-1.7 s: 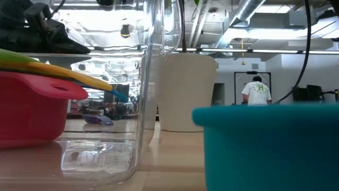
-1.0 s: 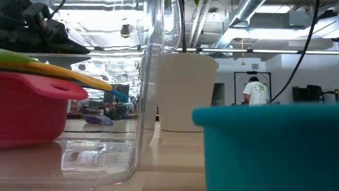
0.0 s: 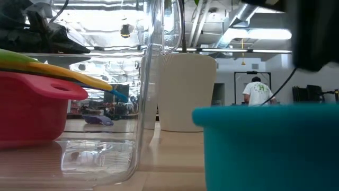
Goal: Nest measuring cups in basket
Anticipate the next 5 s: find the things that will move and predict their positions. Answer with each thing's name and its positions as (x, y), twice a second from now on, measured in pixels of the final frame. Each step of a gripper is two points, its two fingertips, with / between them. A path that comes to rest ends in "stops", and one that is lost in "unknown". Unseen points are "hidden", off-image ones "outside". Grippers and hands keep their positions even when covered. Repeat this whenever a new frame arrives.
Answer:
teal measuring cup: (281, 151) (281, 151) (281, 151) (281, 151) hidden hidden hidden hidden hidden (32, 15) (32, 15)
robot's right gripper: (304, 72)/(286, 77) (232, 97)/(223, 106) (216, 96)/(206, 104) (248, 104)/(227, 107) (274, 183)/(249, 163) (300, 167)/(298, 166) outside outside (43, 14)/(45, 15) (71, 48)/(72, 49) (70, 49)/(72, 50)

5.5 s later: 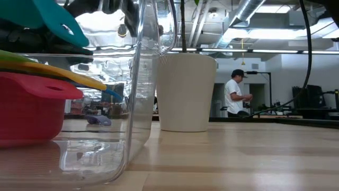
teal measuring cup: (33, 15) (34, 16) (28, 25) (25, 37) (23, 44) (16, 52) (11, 59) stops
robot's left gripper: (91, 58)/(90, 54) (91, 58)/(90, 54) (91, 58)/(90, 54) (90, 58)/(90, 54) (90, 58)/(90, 54) (90, 58)/(90, 54) (90, 58)/(90, 54) (90, 58)/(90, 54) outside outside outside
robot's right gripper: (53, 36)/(62, 43) (49, 33)/(59, 41) (46, 33)/(68, 50) (44, 30)/(69, 49) (41, 28)/(74, 53) (34, 22)/(68, 49) outside/(27, 0) outside outside outside outside

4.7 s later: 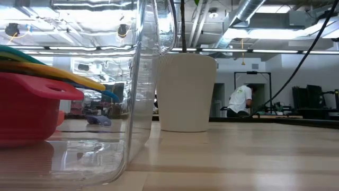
robot's right gripper: outside outside outside outside outside outside (185, 33)/(185, 33) (168, 56)/(168, 56) (161, 56)/(161, 56) (144, 60)/(144, 60) (144, 64)/(144, 64)

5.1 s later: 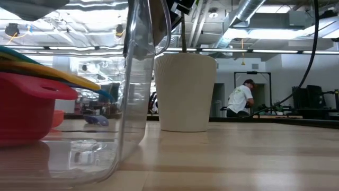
teal measuring cup: (9, 60) (12, 60) (22, 63) (26, 68) (13, 75) (10, 74) (8, 73) (9, 73) (10, 74) (12, 74) (15, 76)
pink measuring cup: (24, 107) (24, 107) (26, 107) (23, 108) (9, 111) (6, 108) (4, 107) (4, 107) (3, 107) (3, 107) (8, 105)
blue measuring cup: (38, 91) (38, 91) (39, 91) (36, 92) (23, 96) (21, 94) stops
yellow measuring cup: (33, 77) (34, 77) (35, 78) (31, 81) (14, 90) (11, 86) (9, 84) (9, 84) (9, 85) (10, 85) (16, 84)
green measuring cup: (9, 65) (12, 66) (23, 69) (26, 74) (13, 83) (10, 80) (8, 79) (8, 79) (9, 79) (10, 79) (15, 80)
robot's left gripper: outside outside outside (40, 49)/(40, 49) (26, 15)/(26, 15) outside outside outside outside outside outside

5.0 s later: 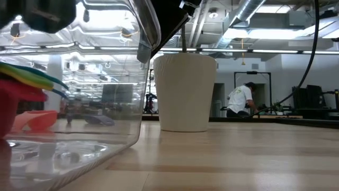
teal measuring cup: (15, 76) (21, 77) (25, 78) (29, 80) (34, 81) stops
clear plastic bin: (68, 86) (72, 86) (74, 86) (76, 87) stops
pink measuring cup: (8, 105) (13, 106) (16, 107) (19, 108) (24, 108) stops
blue measuring cup: (21, 93) (26, 94) (28, 95) (31, 95) (35, 96) stops
yellow measuring cup: (16, 84) (22, 84) (25, 85) (29, 86) (34, 88) stops
green measuring cup: (15, 80) (21, 81) (25, 81) (28, 83) (33, 85) stops
robot's left gripper: outside (8, 86)/(8, 86) (29, 79)/(29, 79) outside (21, 95)/(21, 95) (18, 29)/(18, 29) outside outside outside (80, 26)/(80, 26) (66, 21)/(66, 21)
robot's right gripper: (149, 66)/(149, 66) (149, 66)/(149, 66) (149, 66)/(150, 66) (149, 66)/(149, 66) (150, 66)/(150, 66) (152, 64)/(152, 64) outside outside outside (278, 23)/(278, 23) (259, 3)/(258, 4)

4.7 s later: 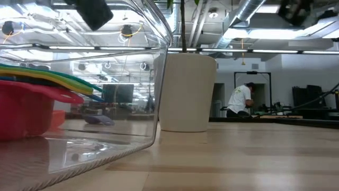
teal measuring cup: (34, 81) (34, 81) (34, 81) (32, 79) (28, 76) (23, 73) stops
pink measuring cup: (25, 108) (25, 108) (25, 108) (23, 108) (17, 106) (12, 105) stops
blue measuring cup: (35, 95) (35, 95) (35, 95) (33, 94) (28, 92) (23, 91) stops
yellow measuring cup: (34, 86) (34, 86) (34, 86) (32, 86) (28, 83) (23, 81) stops
green measuring cup: (33, 83) (33, 83) (33, 83) (32, 82) (27, 79) (23, 76) stops
robot's left gripper: (106, 19)/(106, 19) (14, 19)/(14, 19) (51, 62)/(51, 62) (33, 82)/(33, 82) (1, 64)/(1, 64) (73, 17)/(73, 17) (75, 43)/(75, 43) (57, 90)/(57, 90) (56, 92)/(55, 90) (49, 106)/(49, 104) (44, 122)/(45, 122)
robot's right gripper: outside (257, 10)/(256, 11) (251, 23)/(251, 23) (252, 23)/(251, 23) (255, 30)/(255, 31) (254, 27)/(254, 28) (255, 28)/(254, 29) (259, 25)/(258, 26) (260, 27)/(259, 28) (261, 30)/(261, 32) (262, 31)/(261, 32)

